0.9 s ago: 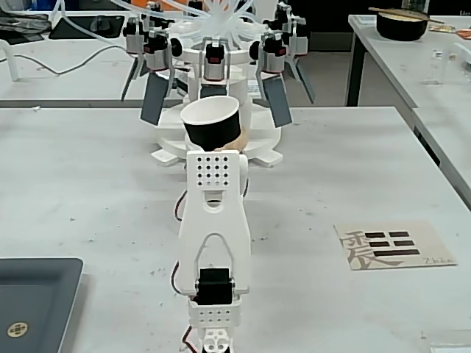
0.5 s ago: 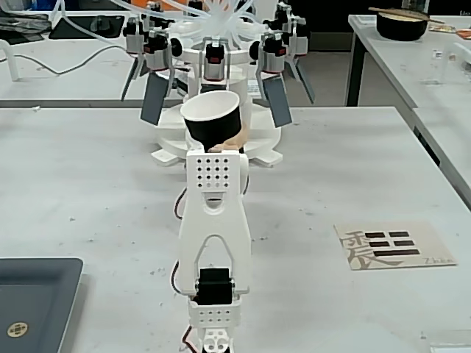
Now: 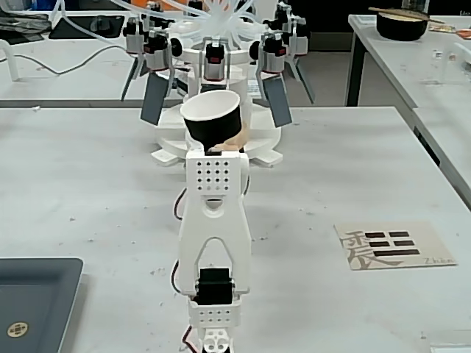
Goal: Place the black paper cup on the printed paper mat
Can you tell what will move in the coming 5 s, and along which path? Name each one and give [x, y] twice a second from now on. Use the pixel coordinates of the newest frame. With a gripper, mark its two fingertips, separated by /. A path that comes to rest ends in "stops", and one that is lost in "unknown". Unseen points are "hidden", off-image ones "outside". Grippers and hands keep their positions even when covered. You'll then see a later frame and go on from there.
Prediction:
black paper cup: [213, 128] [215, 124] [215, 140] [227, 155] [264, 159] [303, 174] [350, 179] [379, 182] [388, 189] [395, 198] [395, 206]
gripper: [222, 135]/[219, 135] [222, 132]/[219, 132] [222, 148]/[219, 148] [234, 162]/[231, 162] [271, 164]/[269, 164] [309, 180]/[307, 180] [351, 184]/[350, 183] [380, 187]/[379, 186] [392, 190]/[390, 189] [397, 200]/[395, 199] [397, 212]/[394, 211]

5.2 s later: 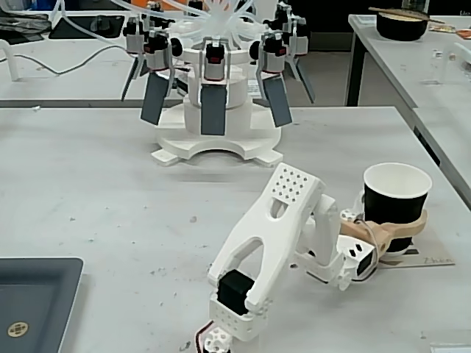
gripper: [397, 213]/[389, 209] [410, 220]/[373, 199] [420, 234]/[372, 201] [407, 231]/[358, 196] [389, 203]/[341, 173] [346, 174]/[300, 154] [278, 154]/[236, 146] [250, 146]/[215, 144] [237, 133]/[207, 133] [238, 124]/[216, 124] [232, 122]/[220, 122]

